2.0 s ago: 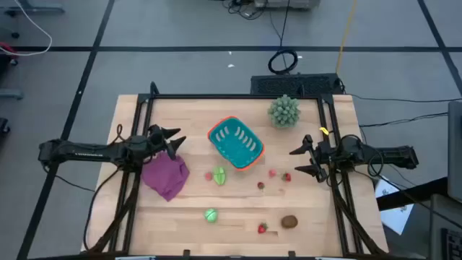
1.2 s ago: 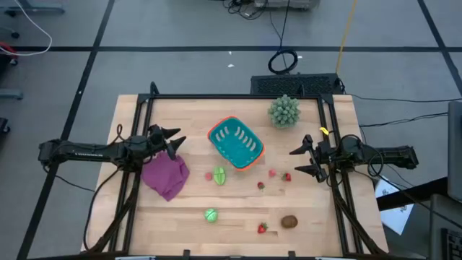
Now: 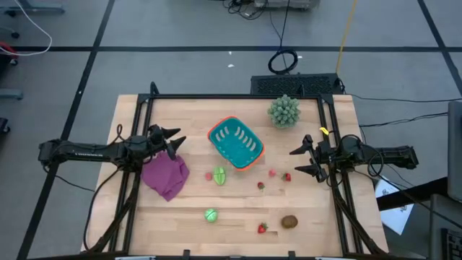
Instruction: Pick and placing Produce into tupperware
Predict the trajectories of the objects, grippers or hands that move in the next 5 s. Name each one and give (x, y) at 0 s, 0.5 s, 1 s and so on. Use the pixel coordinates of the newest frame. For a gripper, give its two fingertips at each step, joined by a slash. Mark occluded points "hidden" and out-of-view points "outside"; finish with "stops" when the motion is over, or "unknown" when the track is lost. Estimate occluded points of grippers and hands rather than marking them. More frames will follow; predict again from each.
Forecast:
robot's left gripper: (181, 130)/(187, 138) (181, 130)/(187, 137) (188, 140)/(189, 147) (178, 129)/(182, 140) (177, 141)/(183, 149) (175, 148)/(183, 155) stops
robot's right gripper: (293, 168)/(289, 156) (302, 162)/(295, 150) (293, 158)/(288, 146) (282, 148)/(280, 133) (296, 151)/(303, 140) (293, 167)/(301, 157) (289, 180)/(296, 173) (286, 182)/(293, 174) (283, 182)/(290, 174) (284, 180)/(289, 173) (282, 179)/(286, 174)

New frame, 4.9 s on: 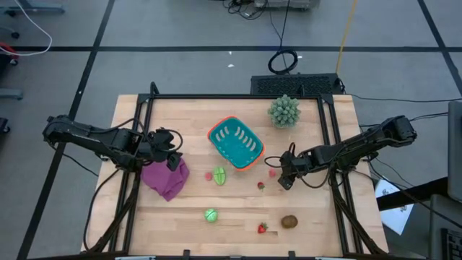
robot's right gripper: (282, 178)/(286, 173) (283, 179)/(287, 175) (284, 179)/(288, 175) (282, 179)/(285, 175) (265, 166)/(267, 161) (243, 149)/(245, 144) (242, 149)/(244, 143) (241, 151)/(243, 145) stops

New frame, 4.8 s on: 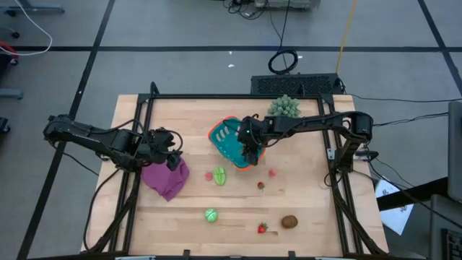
robot's left gripper: (176, 144)/(183, 152) (176, 144)/(183, 152) (176, 144)/(183, 152) (176, 144)/(183, 152) (176, 144)/(183, 152) (176, 144)/(183, 152) (176, 144)/(183, 152) (178, 151)/(186, 160) (180, 156)/(186, 166) stops
robot's right gripper: (242, 154)/(243, 149) (240, 153)/(241, 148) (241, 153)/(242, 147) (237, 151)/(238, 146) (238, 152)/(239, 146) (239, 153)/(240, 146) (233, 151)/(233, 144) (249, 182)/(249, 174) (269, 177)/(272, 169) (273, 172)/(275, 164) (272, 170)/(275, 163)

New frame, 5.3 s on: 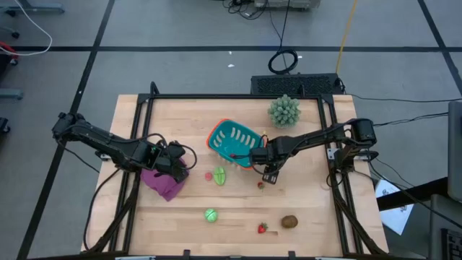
robot's right gripper: (271, 170)/(274, 163) (270, 167)/(273, 159) (270, 167)/(272, 160) (269, 167)/(272, 159) (268, 163)/(270, 157) (269, 165)/(272, 159) (272, 165)/(274, 159) (271, 163)/(273, 156) (270, 160)/(273, 154) (274, 162)/(276, 156) (283, 156)/(286, 150)

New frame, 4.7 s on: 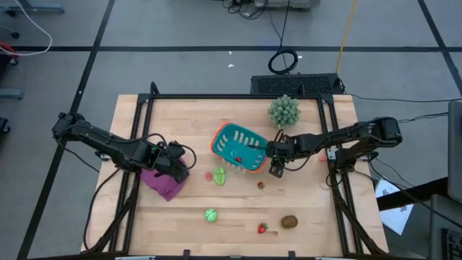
robot's right gripper: (271, 161)/(274, 155) (296, 156)/(300, 150) (316, 161)/(320, 155) (319, 165)/(322, 159) (323, 166)/(325, 159) (327, 163)/(328, 156) (326, 164)/(327, 157) (324, 165)/(325, 158) (327, 166)/(328, 159) stops

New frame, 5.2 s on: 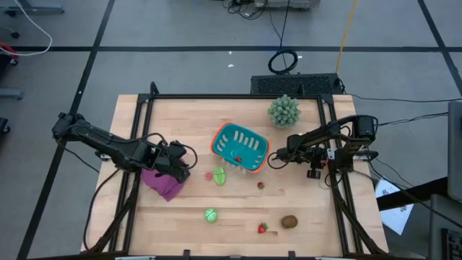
robot's right gripper: (325, 165)/(326, 162) (325, 167)/(325, 162) (328, 168)/(329, 163) (329, 166)/(329, 165) (321, 168)/(321, 168) (311, 162)/(311, 161) (310, 164)/(311, 161) (308, 165)/(310, 159) (300, 162)/(302, 157) (298, 159)/(301, 154) (296, 157)/(299, 152)

